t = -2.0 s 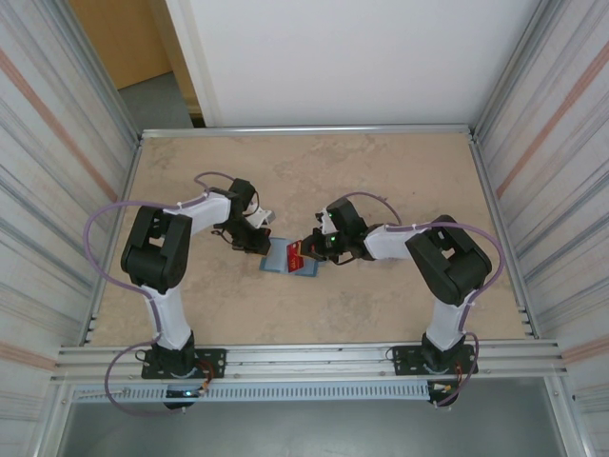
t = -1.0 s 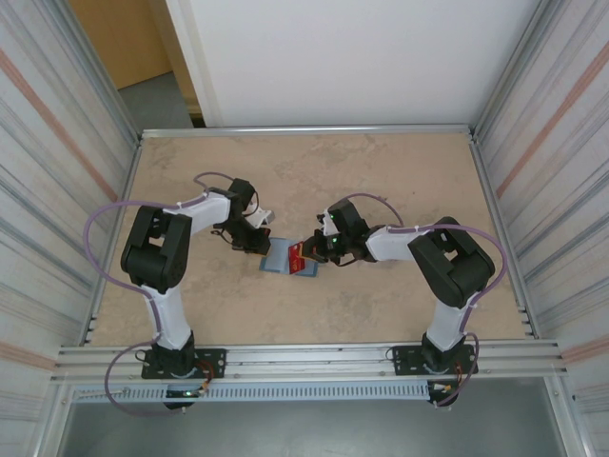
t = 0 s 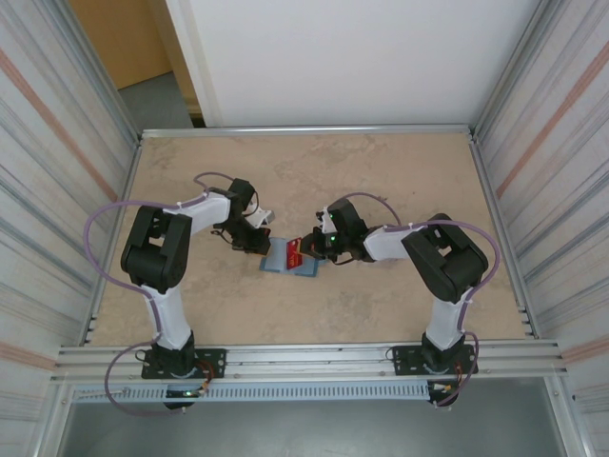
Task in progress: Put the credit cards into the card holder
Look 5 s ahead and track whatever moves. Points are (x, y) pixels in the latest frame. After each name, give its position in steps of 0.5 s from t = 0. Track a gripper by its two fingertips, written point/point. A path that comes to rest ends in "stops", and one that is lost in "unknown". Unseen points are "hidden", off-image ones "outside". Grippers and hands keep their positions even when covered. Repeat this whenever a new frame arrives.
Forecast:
robot's right gripper: (298, 250)/(298, 250) (295, 251)/(295, 251) (294, 253)/(294, 253) (294, 253)/(294, 253) (295, 251)/(295, 251) (295, 251)/(295, 251) (294, 251)/(294, 251) (293, 252)/(294, 252) (290, 253)/(297, 255) (283, 255)/(291, 256) (285, 255)/(294, 257)

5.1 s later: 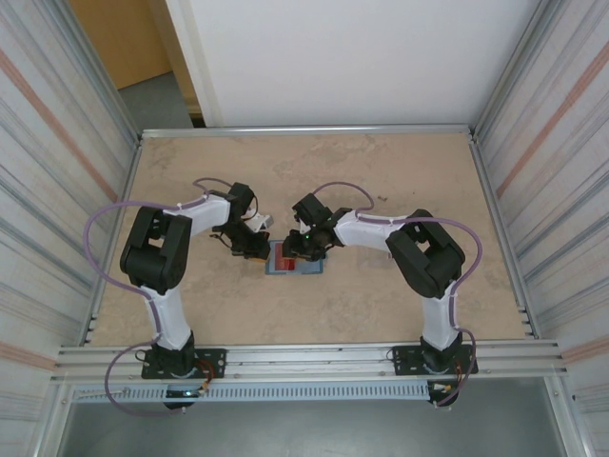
robot's left gripper: (267, 261)/(268, 261) (267, 261)/(268, 261) (267, 261)/(268, 261) (267, 261)/(268, 261) (267, 261)/(268, 261) (265, 258)/(270, 258) (281, 232)/(287, 241) (303, 260)/(299, 273) (307, 262)/(304, 275) (305, 268)/(303, 275) (303, 268)/(303, 270)
robot's right gripper: (286, 256)/(295, 257) (282, 256)/(291, 258) (280, 257)/(290, 258) (281, 258)/(289, 259) (282, 258)/(290, 259) (304, 249)/(313, 250) (314, 250)/(318, 250) (325, 253)/(328, 254) (330, 254)/(332, 254) stops

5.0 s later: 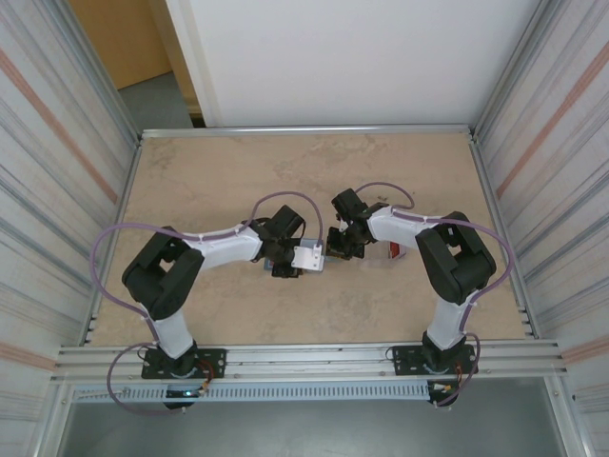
robot's left gripper: (303, 268)/(303, 270) (301, 265)/(301, 266) (301, 259)/(301, 260) (301, 260)/(300, 261) (301, 261)/(301, 262) (298, 264)/(298, 265) (299, 261)/(298, 271) (300, 260)/(299, 266) (299, 257)/(299, 263) (298, 256)/(298, 259) (295, 256)/(295, 259)
robot's right gripper: (330, 255)/(333, 255) (330, 255)/(333, 255) (327, 255)/(330, 255) (327, 254)/(330, 255) (326, 255)/(329, 255) (326, 254)/(328, 255) (326, 254)/(328, 255) (326, 254)/(328, 255) (325, 254)/(328, 255) (325, 254)/(328, 255) (316, 241)/(316, 241)

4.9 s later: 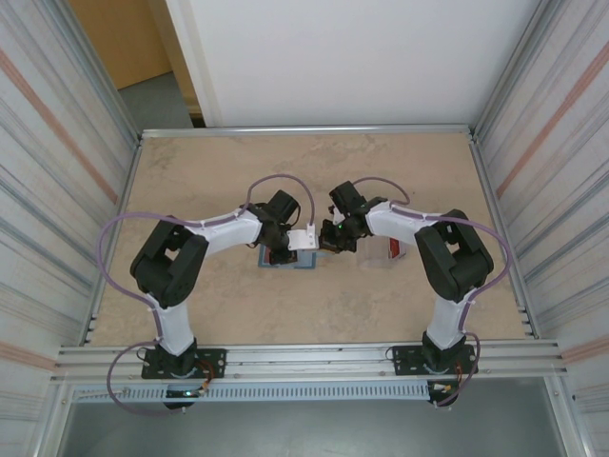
robot's left gripper: (295, 255)/(295, 259) (290, 254)/(291, 257) (289, 254)/(290, 257) (287, 254)/(288, 257) (286, 254)/(287, 257) (288, 231)/(290, 236) (239, 235)/(247, 235) (252, 248)/(258, 247) (255, 250)/(260, 249) (249, 243)/(255, 241) (243, 235)/(249, 234)
robot's right gripper: (320, 248)/(320, 248) (308, 233)/(308, 233) (305, 236)/(305, 236) (301, 237)/(301, 237) (300, 238)/(300, 238) (298, 238)/(298, 238) (296, 240)/(296, 240) (295, 240)/(295, 240) (287, 240)/(287, 240) (267, 243)/(267, 243) (261, 248)/(261, 248)

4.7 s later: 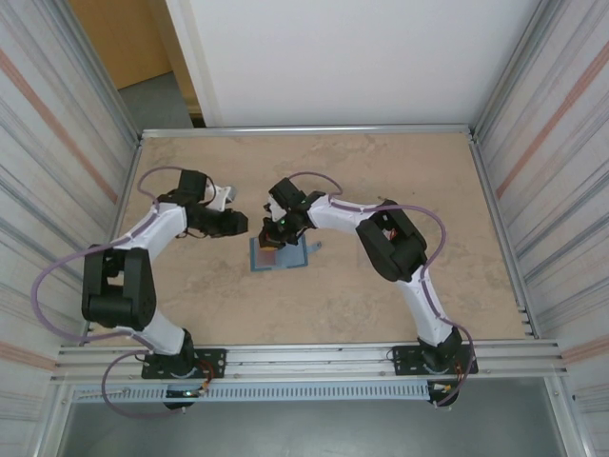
robot's left gripper: (241, 230)/(249, 229) (253, 242)/(258, 241) (266, 257)/(269, 257) (307, 215)/(315, 219) (368, 246)/(369, 246) (377, 246)/(377, 246) (372, 249)/(373, 249) stops
robot's right gripper: (261, 247)/(261, 247) (269, 241)/(269, 241) (335, 218)/(350, 219) (402, 230)/(427, 237) (412, 235)/(435, 245) (408, 239)/(429, 249) (397, 238)/(418, 245) (394, 237)/(415, 241) (395, 243)/(417, 246) (398, 242)/(419, 244) (400, 241)/(412, 243)

